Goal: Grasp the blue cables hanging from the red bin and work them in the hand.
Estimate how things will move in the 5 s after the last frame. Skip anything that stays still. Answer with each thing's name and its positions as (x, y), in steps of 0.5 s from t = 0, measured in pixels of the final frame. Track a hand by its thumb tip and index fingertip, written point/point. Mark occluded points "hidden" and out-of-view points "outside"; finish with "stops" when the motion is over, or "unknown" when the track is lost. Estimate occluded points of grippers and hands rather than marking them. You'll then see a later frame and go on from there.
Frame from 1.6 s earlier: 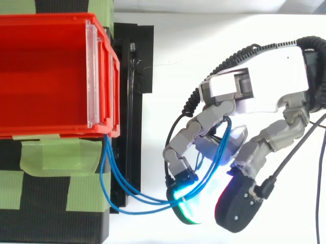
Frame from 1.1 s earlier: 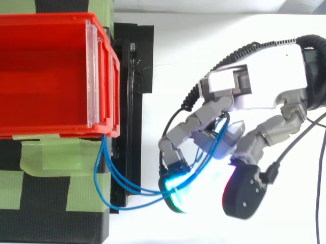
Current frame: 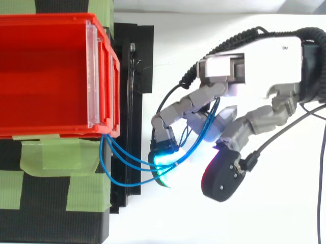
blue cable bundle: (170, 163) (169, 153) (167, 144) (166, 139) (166, 141) (166, 143) (165, 141) (165, 140) (166, 139) (165, 137) (163, 135)
robot hand: (205, 191)/(172, 180) (192, 173)/(166, 165) (179, 154)/(160, 149) (172, 146)/(157, 142) (171, 152)/(158, 147) (171, 158)/(160, 153) (170, 157)/(154, 148) (172, 157)/(149, 145) (174, 159)/(148, 144) (169, 156)/(147, 143) (166, 155)/(145, 143)

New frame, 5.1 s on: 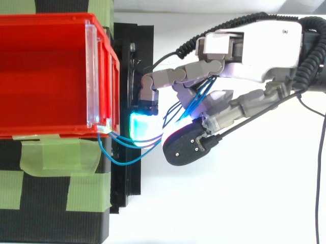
blue cable bundle: (163, 134) (160, 131) (161, 132) (166, 136) (169, 136) (169, 135) (167, 131) (164, 127) (163, 125) (163, 124) (166, 128)
robot hand: (165, 154)/(145, 142) (163, 150)/(140, 138) (165, 150)/(138, 135) (178, 161)/(143, 139) (186, 168)/(155, 148) (178, 161)/(164, 152) (173, 150)/(159, 141) (167, 139)/(153, 131) (165, 138)/(150, 129) (162, 136)/(151, 129) (165, 141)/(153, 133)

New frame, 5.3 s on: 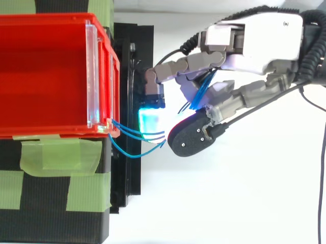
blue cable bundle: (168, 131) (168, 126) (164, 123) (165, 125) (165, 125) (166, 126) (168, 128) (165, 125) (162, 122) stops
robot hand: (169, 145)/(155, 137) (169, 140)/(154, 132) (161, 138)/(148, 129) (166, 142)/(149, 128) (168, 144)/(146, 126) (170, 146)/(149, 129) (173, 148)/(151, 136) (168, 145)/(148, 135) (163, 140)/(144, 132) stops

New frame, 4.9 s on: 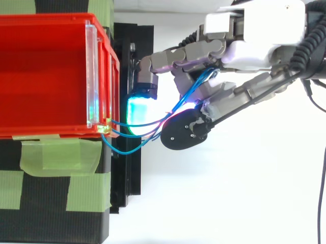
blue cable bundle: (161, 121) (163, 121) (165, 121) (165, 121) (164, 120) (165, 120) (165, 120) (166, 121) (166, 117) (167, 110) (168, 103)
robot hand: (161, 137)/(142, 131) (164, 140)/(142, 131) (167, 142)/(142, 131) (170, 143)/(142, 131) (165, 140)/(143, 131) (167, 140)/(143, 132) (166, 139)/(144, 132) (171, 140)/(144, 132) (172, 135)/(144, 128) (170, 125)/(145, 119) (167, 115)/(145, 110)

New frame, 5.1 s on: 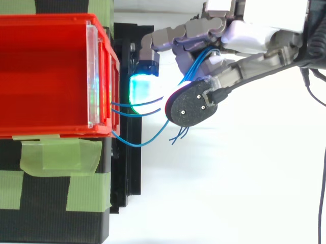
blue cable bundle: (168, 102) (166, 101) (163, 99) (160, 97) (159, 96) (158, 95) (158, 97) (161, 111) (167, 123) (170, 128) (177, 139)
robot hand: (166, 113)/(145, 109) (160, 112)/(145, 109) (156, 111)/(142, 107) (154, 111)/(138, 103) (153, 110)/(136, 101) (152, 108)/(134, 99) (153, 111)/(131, 100) (156, 129)/(129, 115) (161, 142)/(132, 128) (165, 148)/(134, 136) (175, 164)/(142, 153)

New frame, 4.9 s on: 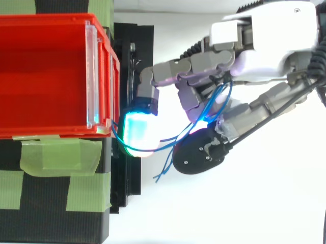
blue cable bundle: (176, 138) (180, 146) (182, 148) (184, 149) (185, 148) (182, 120) (179, 102) (179, 103) (179, 122) (178, 132) (181, 144)
robot hand: (173, 162)/(141, 151) (180, 174)/(146, 162) (193, 180)/(154, 168) (205, 185)/(163, 174) (212, 187)/(170, 177) (192, 137)/(163, 135) (178, 104)/(158, 107) (173, 106)/(158, 108) (179, 138)/(163, 135) (176, 151)/(165, 144) (180, 169)/(167, 159)

